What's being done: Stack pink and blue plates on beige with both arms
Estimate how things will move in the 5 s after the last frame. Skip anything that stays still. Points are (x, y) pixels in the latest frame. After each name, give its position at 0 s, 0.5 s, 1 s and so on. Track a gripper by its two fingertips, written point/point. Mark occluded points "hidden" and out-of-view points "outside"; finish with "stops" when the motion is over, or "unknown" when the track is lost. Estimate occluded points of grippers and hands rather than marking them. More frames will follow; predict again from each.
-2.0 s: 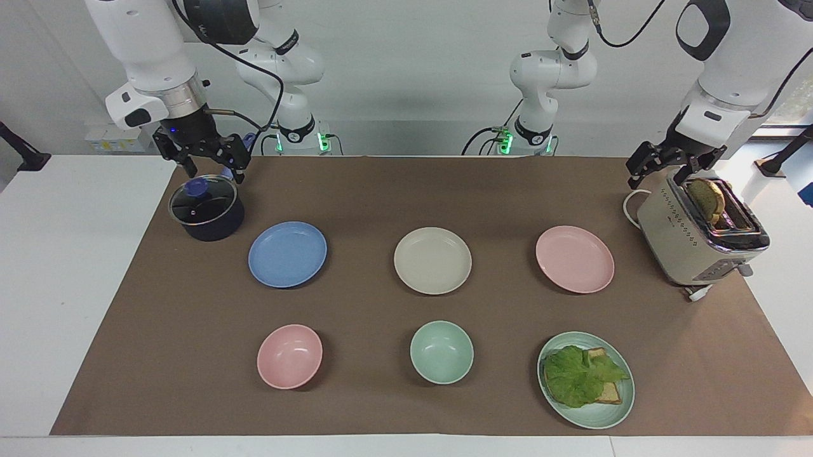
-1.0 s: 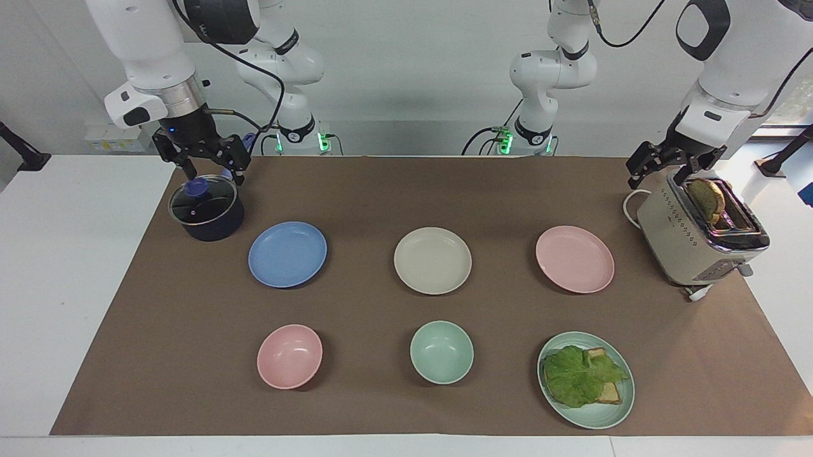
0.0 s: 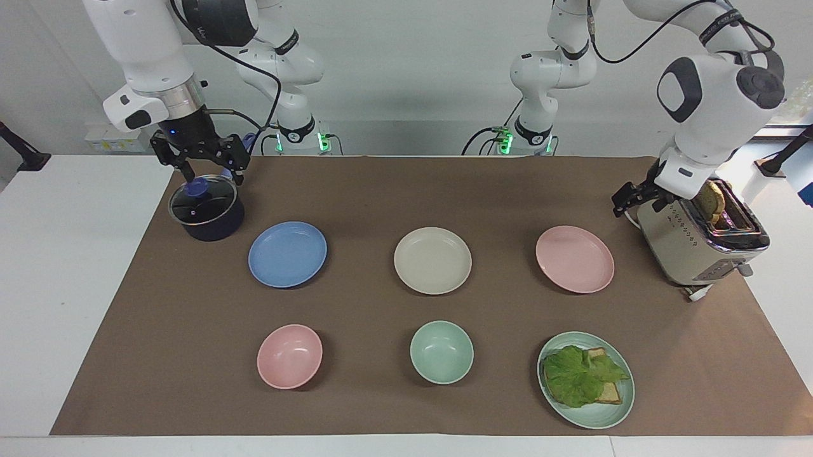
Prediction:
pink plate: (574, 259) (574, 259) (574, 259) (573, 257) (567, 248) (546, 239) (471, 242) (447, 253) (433, 259) stops
robot's left gripper: (619, 213)/(656, 208) (600, 244)/(632, 238) (592, 247)/(621, 240) (596, 246)/(607, 243) (601, 240)/(603, 240) (588, 222)/(590, 222) (499, 228)/(501, 228) (472, 248)/(474, 247) (472, 254)/(495, 248) (556, 261)/(590, 253) (597, 233)/(637, 229)
robot's right gripper: (193, 178)/(238, 181) (187, 179)/(232, 182) (186, 179)/(231, 182) (187, 179)/(232, 181) (187, 179)/(232, 182) (188, 178)/(233, 181) (188, 178)/(233, 181) (188, 178)/(232, 181) (189, 185)/(233, 187) (211, 225)/(249, 225) (234, 250)/(263, 249)

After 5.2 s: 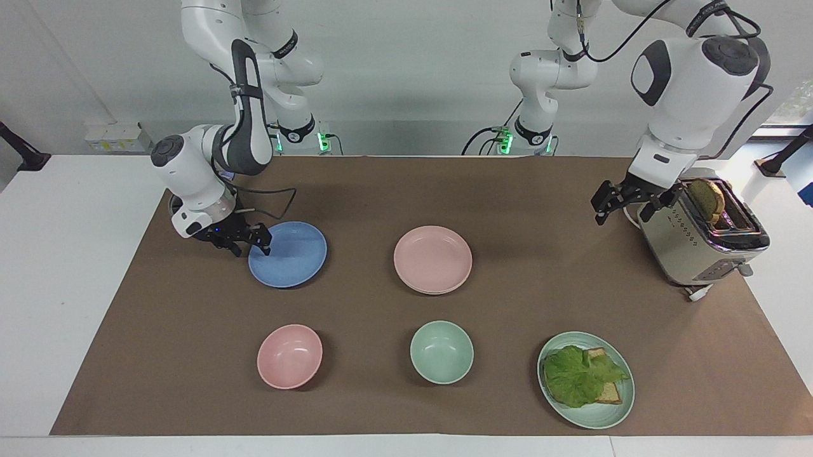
blue plate: (287, 254) (289, 254) (306, 252) (357, 249) (413, 251) (429, 256) stops
robot's left gripper: (603, 220)/(645, 216) (614, 197)/(659, 195) (616, 195)/(661, 193) (617, 195)/(661, 193) (616, 195)/(661, 193) (616, 195)/(661, 193) (616, 195)/(661, 193) (617, 195)/(661, 193) (617, 195)/(661, 192) (626, 196)/(670, 192) (627, 196)/(671, 192)
robot's right gripper: (239, 253)/(266, 252) (251, 258)/(263, 257) (261, 250)/(263, 250) (322, 249)/(324, 249) (379, 248)/(381, 248) (393, 255)/(395, 255) (388, 255)/(408, 254) (381, 251)/(411, 250) (288, 233)/(323, 236) (192, 182)/(232, 188) (181, 164)/(224, 171)

